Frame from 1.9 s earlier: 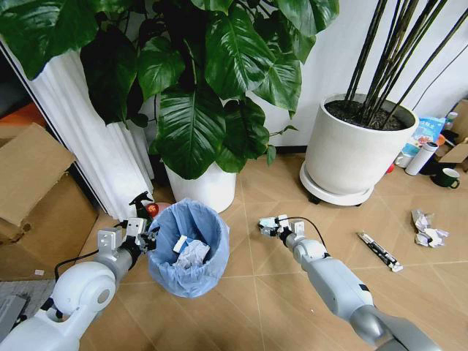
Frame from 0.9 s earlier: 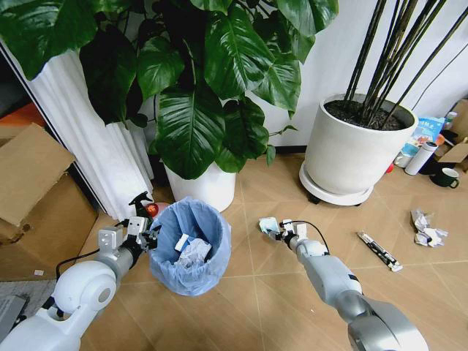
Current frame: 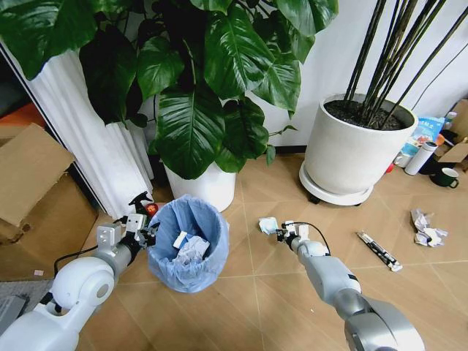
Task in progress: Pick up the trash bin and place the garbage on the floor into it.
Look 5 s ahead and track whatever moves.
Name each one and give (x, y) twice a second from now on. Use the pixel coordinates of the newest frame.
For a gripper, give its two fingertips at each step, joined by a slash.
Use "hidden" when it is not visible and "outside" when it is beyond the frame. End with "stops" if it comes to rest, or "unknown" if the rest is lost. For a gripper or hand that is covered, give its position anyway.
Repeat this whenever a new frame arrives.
light blue face mask: (268, 225) (268, 225) (268, 225) (268, 225) (268, 225) (268, 225) (269, 225) (270, 222) (268, 211) (251, 208) (220, 223)
robot's right gripper: (277, 229)/(277, 229) (270, 226)/(270, 227) (271, 223)/(271, 223) (274, 225)/(273, 225) (281, 227)/(271, 229) (284, 227)/(269, 231) (278, 230)/(272, 231) (277, 229)/(277, 229) (272, 215)/(272, 215) (266, 196)/(266, 196) (208, 198)/(208, 198)

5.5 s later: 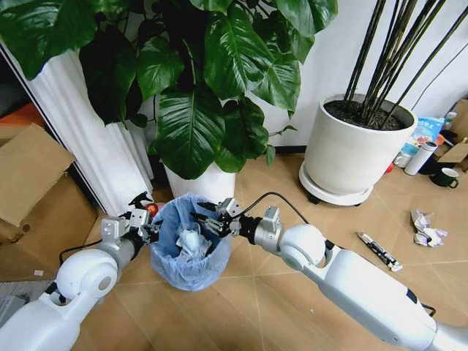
trash bin with blue liner: (191, 242) (192, 240) (194, 240) (197, 240) (202, 241) (206, 245) (206, 244) (207, 243) (210, 244) stops
light blue face mask: (189, 238) (180, 242) (180, 244) (183, 244) (187, 245) (192, 249) (192, 248) (192, 248) (195, 248) (197, 251) (197, 252)
long black-and-white box: (380, 252) (380, 252) hidden hidden (345, 252) (316, 253) (286, 254) (265, 256) (259, 256) stops
crumpled white paper: (429, 229) (429, 229) (427, 229) (419, 229) (395, 230) (367, 231) (340, 232) (320, 233) (315, 233) stops
robot's left gripper: (161, 222)/(161, 222) (162, 222)/(162, 222) (163, 220)/(164, 220) (166, 220)/(166, 220) (171, 222)/(171, 222) (174, 226)/(174, 226) (174, 225)/(174, 225) (174, 224)/(174, 224) (177, 224)/(177, 224) (181, 227)/(181, 227) (180, 231)/(180, 231)
robot's right gripper: (199, 206)/(193, 214) (234, 181)/(215, 196) (310, 186)/(285, 197) (327, 196)/(302, 205) (332, 199)/(306, 208) (337, 201)/(311, 209) (336, 202)/(310, 210) (335, 203)/(310, 212) (345, 246)/(325, 263) (364, 309)/(345, 325) (355, 322)/(335, 335)

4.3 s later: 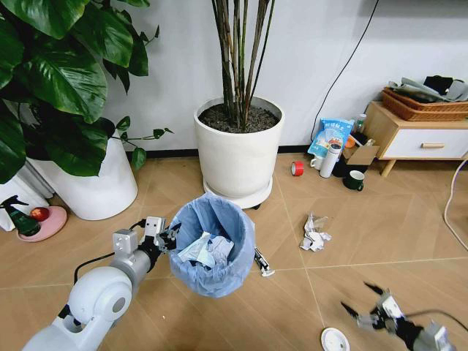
trash bin with blue liner: (212, 245) (212, 246) (212, 247) (212, 249) (213, 249) (212, 250) (212, 244) (212, 238) (209, 236) (205, 234) (202, 231)
light blue face mask: (197, 250) (197, 251) (197, 253) (197, 254) (197, 254) (196, 254) (197, 246) (197, 238) (194, 237) (191, 236) (187, 235)
white round cup lid: (336, 342) (335, 341) (334, 339) (333, 337) (333, 321) (328, 238) (273, 217) (218, 195) (214, 205) (209, 214) (205, 224)
robot's left gripper: (180, 226)/(180, 226) (180, 230)/(180, 230) (180, 229)/(180, 229) (180, 229)/(180, 229) (180, 229)/(181, 229) (180, 230)/(180, 230) (178, 224)/(178, 224) (184, 215)/(184, 215) (183, 215)/(183, 215) (178, 213)/(178, 213) (173, 212)/(173, 212)
robot's right gripper: (362, 286)/(344, 304) (359, 320)/(339, 335) (354, 327)/(335, 338) (345, 328)/(337, 333) (339, 318)/(339, 318) (335, 233)/(335, 233) (285, 175)/(285, 175) (222, 186)/(222, 186) (212, 198)/(206, 207) (245, 174)/(227, 190) (296, 210)/(277, 221)

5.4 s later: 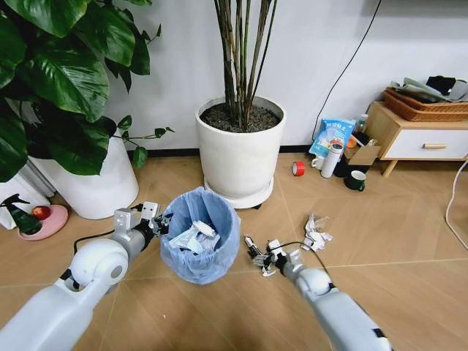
white round cup lid: (205, 229) (203, 232) (206, 232) (210, 241) (210, 241) (207, 245) (210, 249) (211, 245) (213, 244) stops
long black-and-white box: (259, 256) (259, 256) (259, 256) (260, 254) (266, 254) (273, 199) (228, 166) (196, 198) (200, 214) (202, 223) (204, 223)
robot's right gripper: (267, 241)/(250, 251) (265, 245)/(248, 253) (263, 243)/(248, 250) (257, 246)/(251, 249) (260, 245)/(259, 245) (267, 193)/(267, 193) (220, 156)/(220, 157) (191, 187)/(185, 191) (200, 181)/(182, 193) (309, 181)/(287, 183) (326, 227)/(306, 225)

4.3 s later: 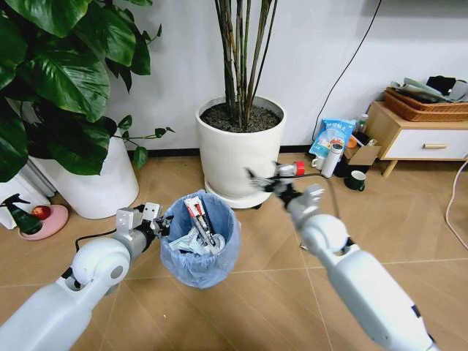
crumpled white paper: (315, 233) (315, 233) (315, 233) (315, 233) (319, 227) (318, 203) (293, 170) (251, 188) (205, 218) (195, 228) (192, 229)
robot's right gripper: (273, 162)/(249, 168) (325, 211)/(303, 210) (325, 235)/(305, 232) (320, 238)/(308, 236) (317, 239)/(314, 239) (316, 214)/(316, 214) (295, 183)/(294, 183) (226, 202)/(226, 202) (218, 221)/(210, 231) (237, 202)/(218, 220) (307, 177)/(279, 184)

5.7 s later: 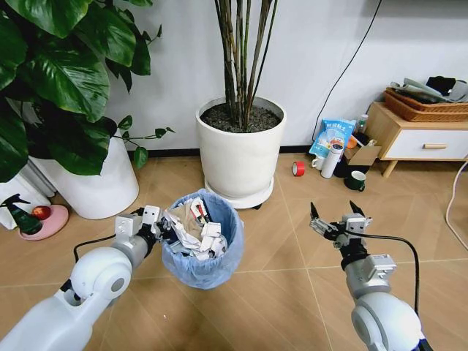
robot's right gripper: (348, 202)/(314, 204) (346, 205)/(312, 208) (346, 208)/(312, 210) (344, 208)/(310, 212) (343, 210)/(308, 214) (341, 211)/(307, 214) (339, 212)/(305, 216) stops

